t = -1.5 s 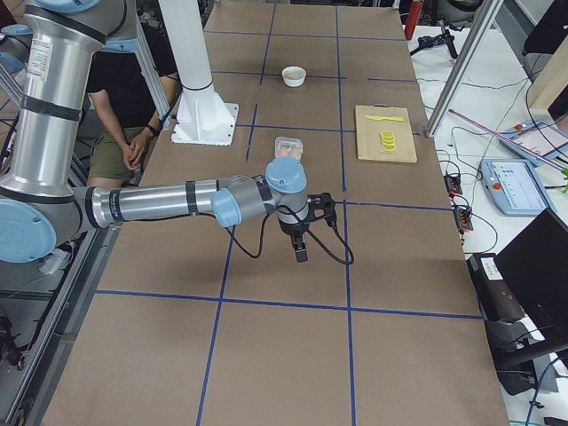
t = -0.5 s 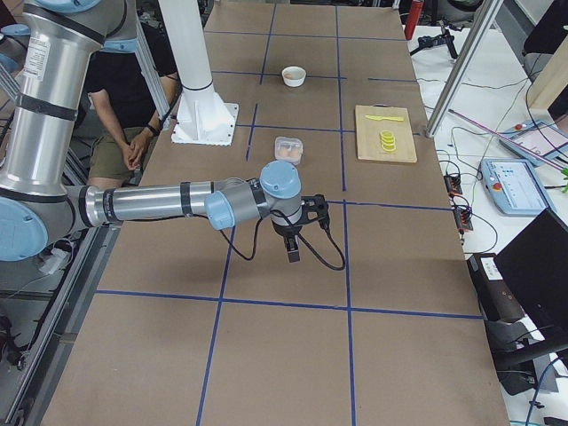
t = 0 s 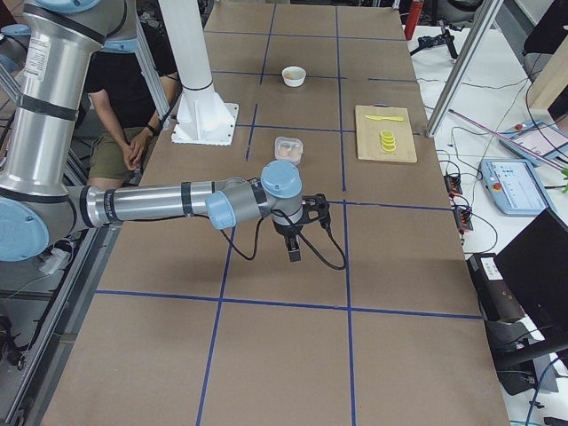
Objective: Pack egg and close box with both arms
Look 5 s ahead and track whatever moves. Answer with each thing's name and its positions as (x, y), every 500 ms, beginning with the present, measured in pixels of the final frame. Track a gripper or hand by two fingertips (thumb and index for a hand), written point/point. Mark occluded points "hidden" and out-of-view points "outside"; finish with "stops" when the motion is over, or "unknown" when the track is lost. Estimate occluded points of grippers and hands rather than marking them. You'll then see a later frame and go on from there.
hand on the right: (131, 151)/(130, 162) outside outside outside outside (151, 127)/(154, 136) outside outside outside outside outside
robot's left gripper: outside/(314, 2) outside/(316, 2) (322, 17)/(312, 21) (315, 43)/(303, 46) (303, 66)/(288, 67) (294, 74)/(281, 73) (293, 75)/(282, 75) (293, 76)/(282, 76) stops

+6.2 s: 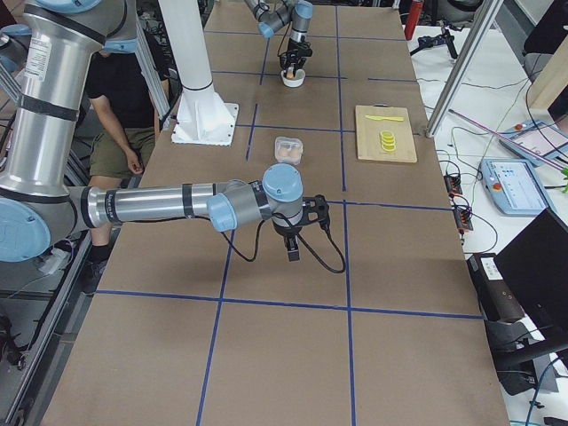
brown egg: (290, 74) (293, 79) (297, 84) (294, 101) (287, 126) (286, 131) (285, 136) (284, 140) stops
robot's left gripper: (290, 79)/(283, 79) (296, 73)/(288, 73) (299, 78)/(292, 79) (295, 104)/(289, 107) (287, 128)/(284, 132) (285, 137)/(283, 142) (284, 139)/(282, 144) (284, 139)/(283, 144) (285, 135)/(283, 145) (288, 130)/(287, 140) (295, 106)/(294, 113)
robot's right gripper: (288, 228)/(293, 255) (288, 227)/(293, 255) (288, 227)/(293, 255) (288, 227)/(293, 255) (288, 227)/(293, 255) (287, 225)/(292, 253) (287, 225)/(292, 252) (287, 225)/(292, 253) (287, 225)/(292, 253) (287, 220)/(291, 247) (294, 187)/(295, 211)

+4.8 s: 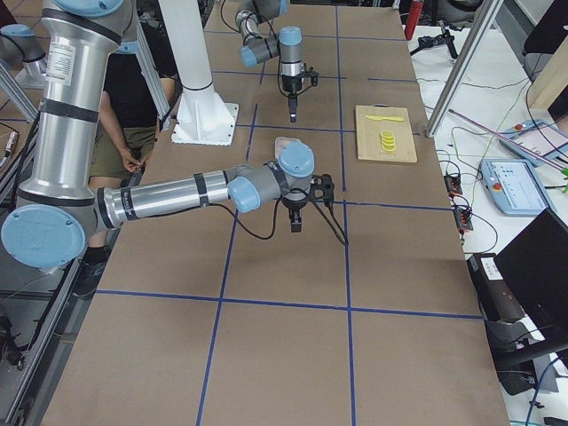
robot's left gripper: (292, 116)/(292, 124) (299, 96)/(298, 103) (302, 87)/(301, 93) (308, 71)/(308, 76) (310, 49)/(308, 56) (313, 20)/(307, 28) outside outside outside outside outside
robot's right gripper: (292, 201)/(294, 227) (294, 167)/(292, 189) (295, 128)/(291, 147) (298, 100)/(292, 120) (312, 107)/(303, 128) (310, 149)/(304, 173) (310, 197)/(308, 225) (292, 238)/(294, 269) (284, 248)/(286, 279) (281, 252)/(283, 284) (280, 252)/(282, 283)

